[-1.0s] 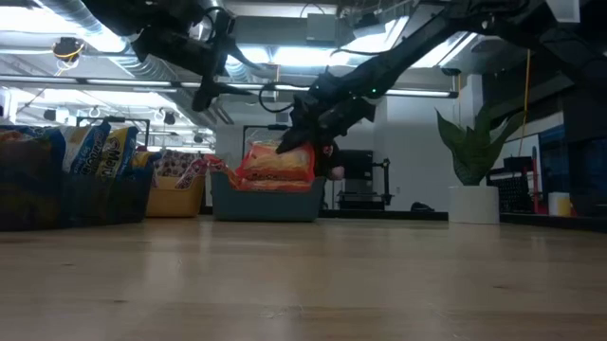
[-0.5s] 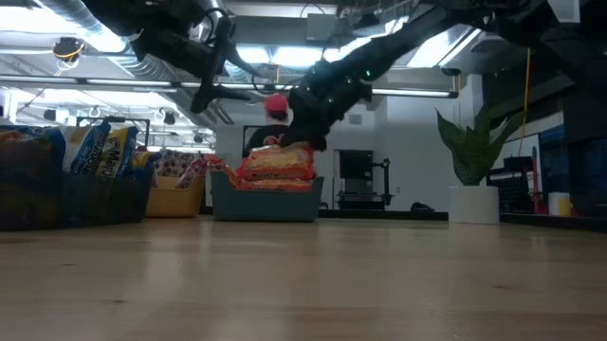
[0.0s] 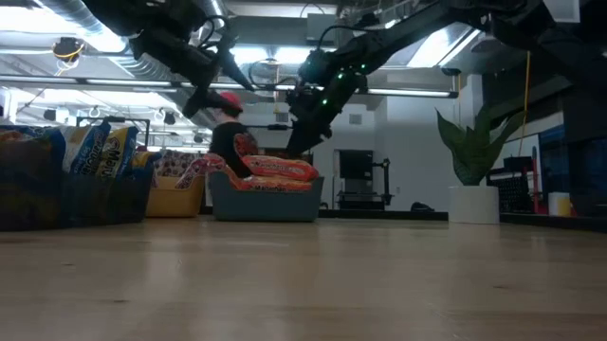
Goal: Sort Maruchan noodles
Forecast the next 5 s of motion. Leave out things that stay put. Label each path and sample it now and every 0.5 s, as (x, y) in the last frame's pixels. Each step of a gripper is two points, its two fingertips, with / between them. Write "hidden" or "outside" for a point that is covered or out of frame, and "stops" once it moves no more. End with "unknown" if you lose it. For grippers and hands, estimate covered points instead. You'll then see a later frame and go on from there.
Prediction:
robot's left gripper: (244, 108)/(255, 90) (239, 114)/(251, 96) (239, 114)/(251, 96) (238, 115)/(250, 98) (243, 89)/(250, 67) (232, 13)/outside outside outside (195, 12)/outside (190, 53)/(181, 25) (175, 59)/(165, 31)
robot's right gripper: (285, 153)/(291, 155) (276, 158)/(277, 159) (266, 162)/(267, 163) (263, 144)/(264, 144) (300, 107)/(300, 108) (364, 22)/(364, 24) outside outside outside (461, 23)/(460, 26) (481, 22)/(478, 26)

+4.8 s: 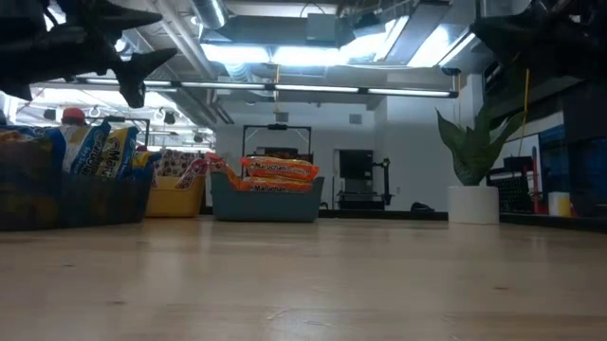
robot's left gripper: (177, 49)/(164, 19) (177, 77)/(170, 51) (175, 77)/(167, 52) (172, 89)/(161, 65) stops
robot's right gripper: (470, 27)/(467, 31) (480, 50)/(478, 54) (480, 79)/(478, 81) (472, 104)/(470, 107) stops

